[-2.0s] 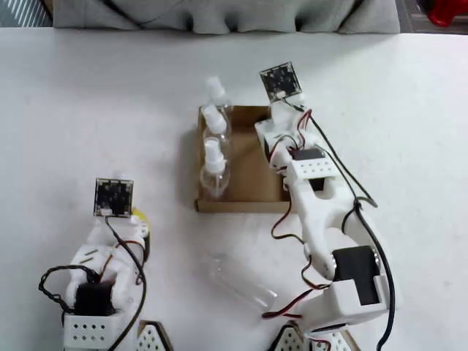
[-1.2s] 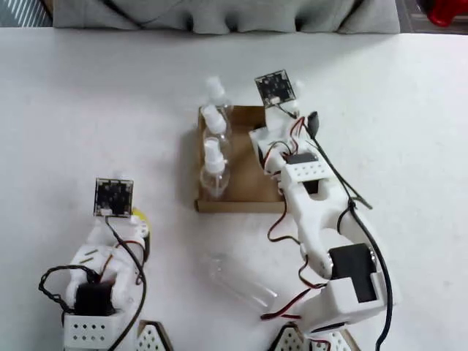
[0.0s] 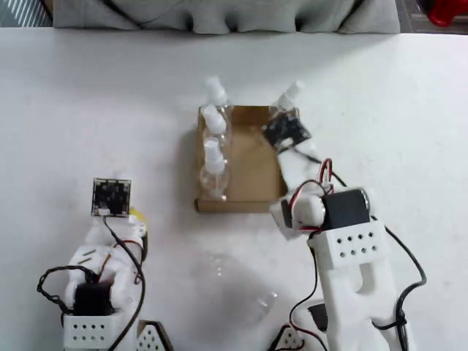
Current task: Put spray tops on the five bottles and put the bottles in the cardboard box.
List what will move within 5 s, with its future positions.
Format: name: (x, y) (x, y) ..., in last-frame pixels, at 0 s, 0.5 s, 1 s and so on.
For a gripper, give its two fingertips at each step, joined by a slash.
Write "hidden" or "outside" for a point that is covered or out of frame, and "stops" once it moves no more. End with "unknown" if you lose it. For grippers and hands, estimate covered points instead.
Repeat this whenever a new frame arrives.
right gripper: (282, 191)/(336, 176) (240, 254)/(278, 222) (221, 292)/(249, 252) (223, 291)/(245, 260) (240, 283)/(259, 263) (317, 245)/(339, 241) (395, 207)/(419, 219) (402, 222)/(424, 235) (406, 223)/(428, 237) (406, 227)/(429, 243) (400, 229)/(429, 247)

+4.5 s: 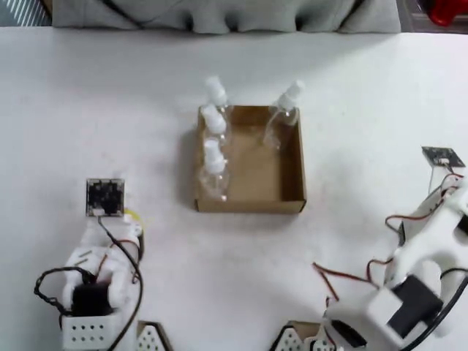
left gripper: (118, 208)/(125, 208) (118, 208)/(125, 208) (118, 208)/(125, 208) (118, 208)/(125, 208) (118, 208)/(125, 208) (118, 208)/(125, 208) (118, 208)/(125, 208) (116, 209)/(123, 209) (110, 211)/(117, 211) (107, 206)/(117, 207) (105, 182)/(132, 183)
right gripper: (406, 227)/(429, 243) (400, 229)/(429, 247) (395, 230)/(429, 252) (392, 233)/(426, 249) (387, 232)/(422, 240) (387, 235)/(422, 241) (389, 236)/(423, 246) (395, 238)/(428, 256) (403, 247)/(435, 265) (404, 250)/(435, 268) (402, 249)/(429, 264)

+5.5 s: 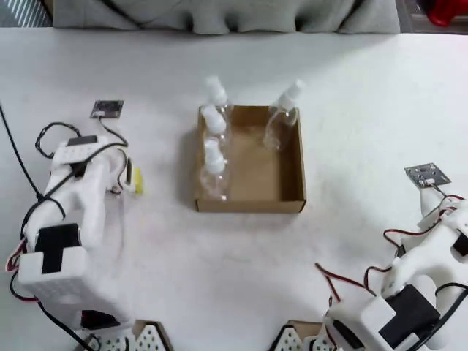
clear plastic bottle: hidden hidden hidden (374, 184) (328, 158) (275, 151) (212, 191) (201, 214) (195, 230) (186, 233) (185, 231)
white spray top: (122, 200) (112, 183) (112, 178) (111, 173) (83, 164) (58, 143) (31, 86) (62, 61) (31, 50) (72, 50) (75, 117)
left gripper: (113, 189)/(140, 192) (107, 174)/(130, 178) (105, 167)/(129, 167) (103, 160)/(128, 157) (71, 153)/(96, 145) (41, 132)/(68, 121) (8, 77)/(41, 56) (21, 58)/(69, 39) (0, 33)/(7, 16) (34, 47)/(78, 27) (38, 108)/(81, 92)
right gripper: (401, 249)/(425, 260) (396, 244)/(420, 256) (375, 218)/(408, 226) (354, 191)/(396, 196) (305, 156)/(349, 149) (252, 148)/(295, 127) (190, 197)/(224, 166) (175, 220)/(203, 189) (168, 236)/(194, 203) (158, 239)/(182, 205) (157, 238)/(182, 204)

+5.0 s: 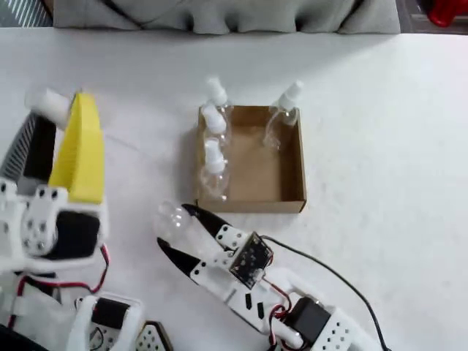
white spray top: (75, 117) (78, 156) (76, 169) (87, 167) (102, 162) (112, 166) (120, 178) (124, 185) (131, 179) (143, 175) (154, 179)
left gripper: (38, 108)/(81, 92) (44, 152)/(82, 138) (42, 165)/(80, 154) (53, 161)/(93, 147) (73, 152)/(111, 140) (87, 155)/(122, 144) (98, 163)/(131, 153) (105, 170)/(136, 162) (113, 165)/(142, 158) (125, 161)/(153, 156) (138, 166)/(166, 164)

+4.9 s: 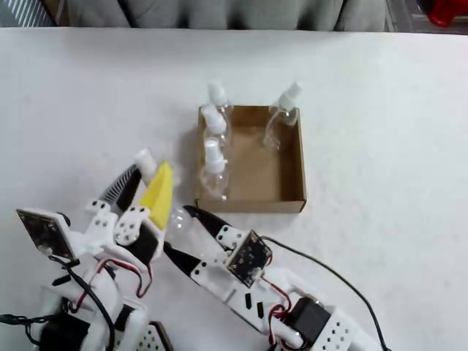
clear plastic bottle: (186, 233) (186, 233) (186, 233) (186, 233) (186, 233) (192, 227) (199, 222) (203, 216) (254, 175) (291, 150) (304, 117)
white spray top: (154, 177) (156, 189) (158, 194) (166, 197) (166, 207) (173, 200) (181, 192) (190, 184) (254, 140) (305, 122) (331, 79)
left gripper: (136, 164)/(165, 162) (144, 175)/(170, 175) (146, 182)/(172, 183) (155, 186)/(181, 188) (149, 197)/(200, 201) (133, 209)/(193, 224) (117, 222)/(186, 248) (132, 197)/(138, 199) (143, 192)/(149, 194) (126, 171)/(132, 172) (159, 165)/(166, 168)
right gripper: (159, 238)/(184, 205) (159, 239)/(184, 206) (159, 240)/(184, 207) (159, 240)/(184, 207) (159, 240)/(184, 207) (164, 232)/(190, 201) (170, 224)/(196, 195) (178, 215)/(207, 187) (230, 168)/(269, 153) (272, 141)/(317, 130) (285, 102)/(337, 94)

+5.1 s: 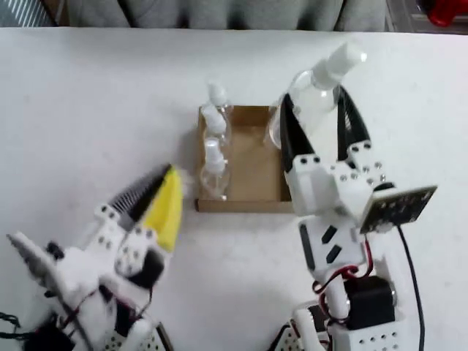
clear plastic bottle: (305, 110) (247, 102) (212, 135) (214, 165) (221, 172) (274, 146) (282, 150) (282, 145) (282, 140) (280, 141) (280, 147)
white spray top: (335, 69) (273, 46) (225, 70) (240, 122) (256, 147) (303, 115) (290, 126) (290, 121) (291, 116) (290, 118) (289, 126)
left gripper: (168, 165)/(175, 168) (220, 204)/(224, 208) (231, 213)/(235, 221) (225, 209)/(230, 217) (221, 206)/(225, 215) (149, 187)/(155, 189) (126, 191)/(132, 192) (126, 194)/(133, 196) (127, 198)/(133, 199) stops
right gripper: (287, 94)/(340, 86) (229, 86)/(278, 70) (190, 118)/(238, 98) (196, 158)/(245, 138) (206, 170)/(256, 154) (260, 132)/(308, 127) (263, 151)/(300, 144) (265, 145)/(300, 139) (267, 139)/(299, 134) (267, 139)/(297, 134) (265, 146)/(297, 141)

